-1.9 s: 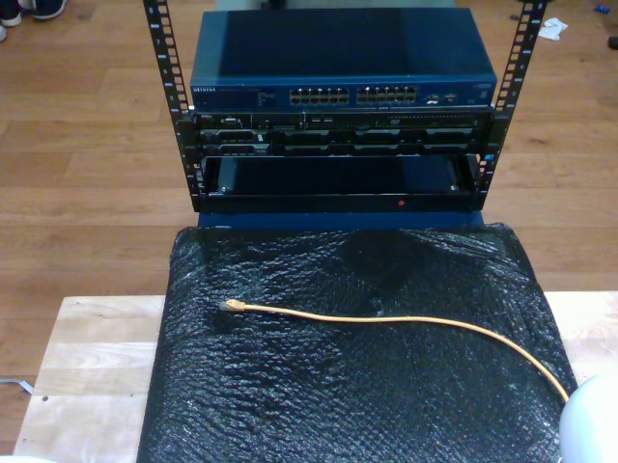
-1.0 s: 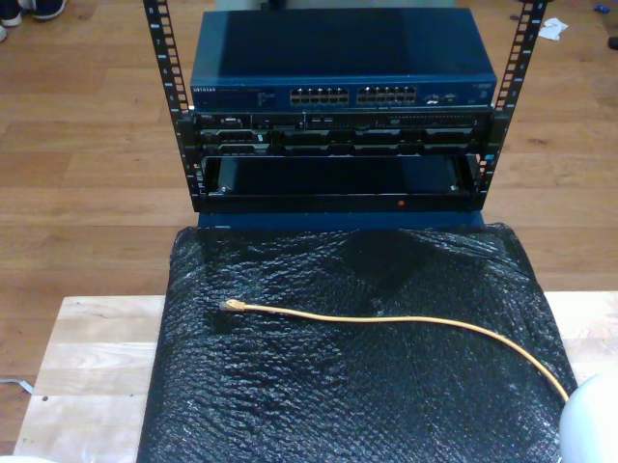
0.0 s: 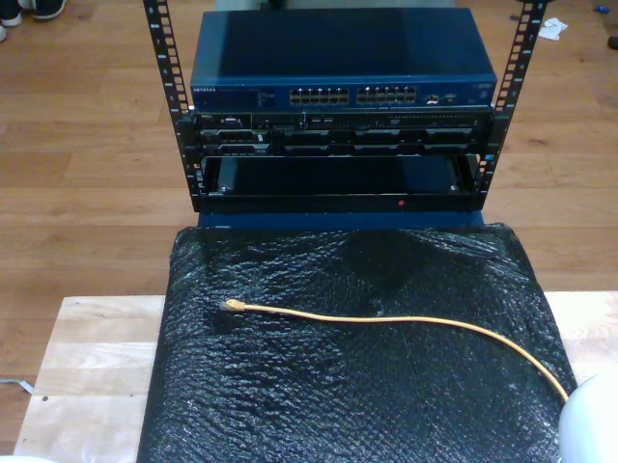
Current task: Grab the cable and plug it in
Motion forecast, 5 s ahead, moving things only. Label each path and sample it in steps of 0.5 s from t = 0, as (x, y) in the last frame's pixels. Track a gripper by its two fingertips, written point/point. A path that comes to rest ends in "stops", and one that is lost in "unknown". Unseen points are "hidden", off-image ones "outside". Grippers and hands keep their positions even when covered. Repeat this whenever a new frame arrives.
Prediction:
robot's left gripper: outside outside outside outside outside (44, 428)/outside (85, 387)/(58, 458) (114, 372)/(91, 440) (114, 365)/(93, 430) (120, 354)/(100, 417) (117, 353)/(98, 417)
robot's right gripper: outside outside outside outside outside outside outside outside (609, 224)/(605, 169) (493, 207)/(495, 157) (393, 225)/(395, 173)

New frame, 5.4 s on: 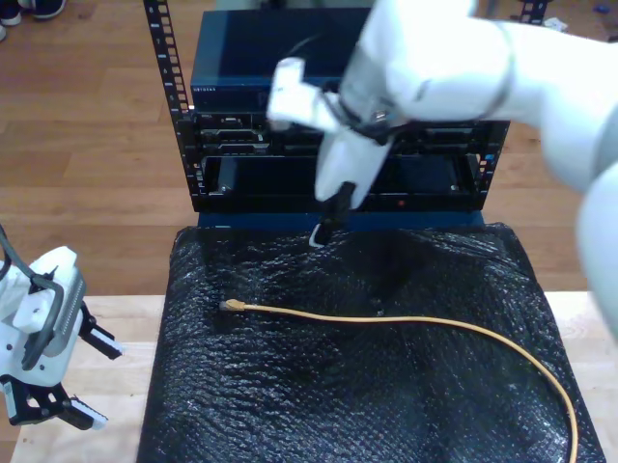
yellow ethernet cable: (425, 322) (425, 322) (425, 322) (425, 322) (425, 322) (425, 322) (425, 322) (426, 322) (437, 314) (457, 306) (477, 302)
robot's left gripper: (111, 354)/(94, 417) (101, 348)/(88, 409) (98, 347)/(87, 407) (96, 349)/(85, 408) (96, 349)/(85, 408) (97, 350)/(86, 409) (97, 350)/(86, 409) (97, 349)/(86, 408) (97, 349)/(86, 408) (101, 353)/(89, 412) (157, 304)/(145, 362)
robot's right gripper: (324, 238)/(329, 191) (268, 278)/(278, 229) (246, 319)/(259, 272) (248, 321)/(257, 284) (247, 313)/(253, 286) (242, 316)/(247, 295) (243, 314)/(247, 295) (245, 311)/(247, 300) (245, 288)/(246, 280) (289, 254)/(290, 247) (333, 235)/(333, 228)

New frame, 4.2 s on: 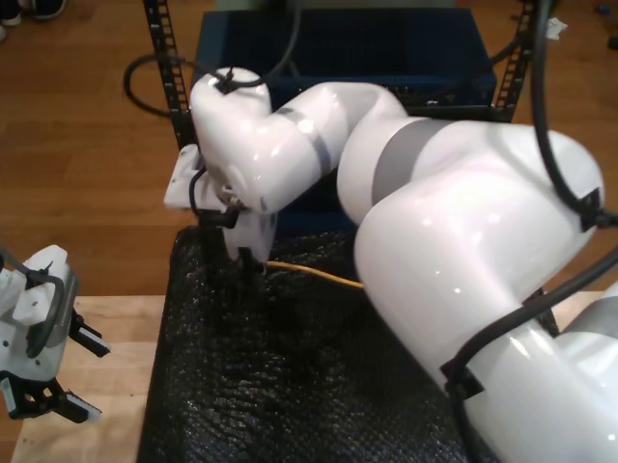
yellow ethernet cable: (444, 309) (465, 304) (486, 300) (493, 304) (501, 309) (502, 313) (499, 322) (492, 327) (492, 327) stops
robot's left gripper: (99, 352)/(87, 410) (108, 337)/(94, 396) (188, 287)/(181, 342) (255, 252)/(250, 304) (319, 226)/(315, 279) (345, 213)/(343, 257) (347, 217)/(345, 255) (347, 218)/(345, 256) (349, 227)/(348, 249) (350, 233)/(349, 248) (352, 239)/(352, 246)
robot's right gripper: (266, 264)/(268, 257) (305, 241)/(305, 235) (357, 228)/(357, 221) (409, 238)/(408, 231) (415, 231)/(414, 223) (411, 229)/(410, 221) (405, 242)/(404, 235) (385, 252)/(384, 245) (384, 252)/(383, 244) stops

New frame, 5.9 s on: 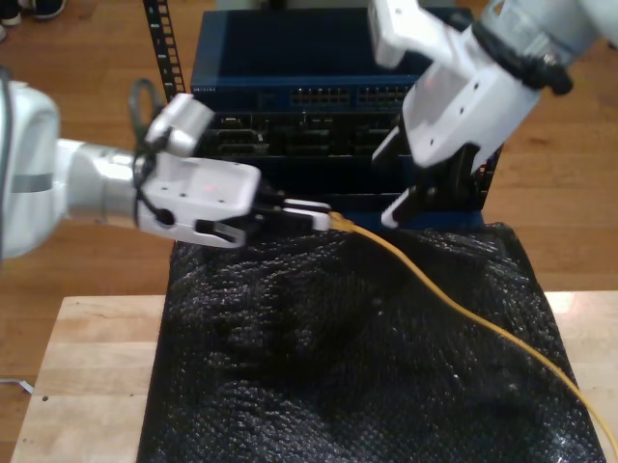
yellow ethernet cable: (478, 318) (467, 318) (465, 313) (463, 301) (459, 297) (454, 292) (451, 293) stops
robot's left gripper: (319, 219)/(319, 224) (291, 217)/(290, 220) (285, 208)/(281, 210) (277, 190)/(272, 192) (257, 177)/(250, 178) (252, 174)/(245, 175) (249, 175)/(242, 176) (248, 176)/(241, 177) stops
robot's right gripper: (395, 218)/(386, 162) (418, 198)/(400, 122) (387, 193)/(367, 102) (338, 204)/(314, 105) (317, 204)/(298, 106) (292, 203)/(277, 119) (288, 192)/(277, 133) (285, 187)/(278, 144) (284, 185)/(278, 152) (280, 184)/(276, 155) (279, 186)/(274, 159)

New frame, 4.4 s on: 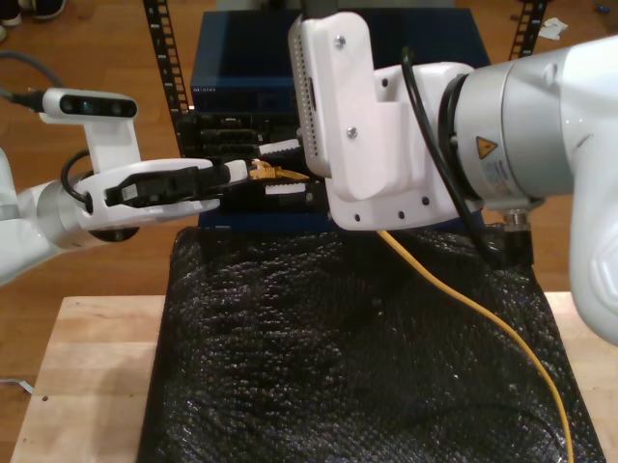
yellow ethernet cable: (449, 290) (449, 289) (448, 288) (444, 294) (446, 288) (447, 282) (448, 278) (451, 276) (472, 268) (505, 256) (521, 263)
robot's left gripper: (247, 179)/(240, 179) (247, 180)/(239, 180) (245, 181)/(238, 180) (244, 181)/(236, 181) (240, 180)/(232, 180) (241, 181)/(233, 180) (240, 175)/(225, 175) (253, 172)/(191, 171) (262, 157)/(206, 156) (265, 141)/(229, 143) (244, 164)/(231, 176)
robot's right gripper: (281, 184)/(276, 154) (279, 187)/(274, 159) (277, 187)/(273, 160) (269, 190)/(265, 162) (267, 188)/(262, 159) (263, 179)/(261, 161) (263, 176)/(261, 163) (264, 174)/(262, 161) (318, 110)/(319, 98) (333, 97)/(335, 86) (408, 139)/(410, 130)

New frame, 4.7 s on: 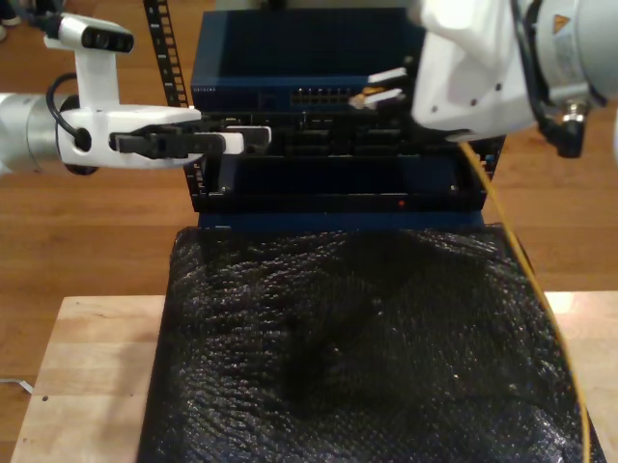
yellow ethernet cable: (518, 251) (524, 271) (530, 290) (534, 297) (535, 294) (535, 296) (534, 297) (530, 296) (526, 295) (522, 293) (520, 284)
robot's left gripper: (259, 142)/(232, 147) (223, 181)/(216, 203) (149, 232)/(137, 272) (65, 317)/(21, 373) outside outside outside outside outside stops
robot's right gripper: (386, 103)/(388, 92) (422, 162)/(424, 154) (427, 236)/(428, 229) (438, 240)/(439, 234) (436, 237)/(437, 231) (436, 239)/(437, 232) (436, 244)/(437, 237) (437, 241)/(438, 235) (431, 208)/(432, 201) (418, 207)/(418, 200) (400, 168)/(400, 160)

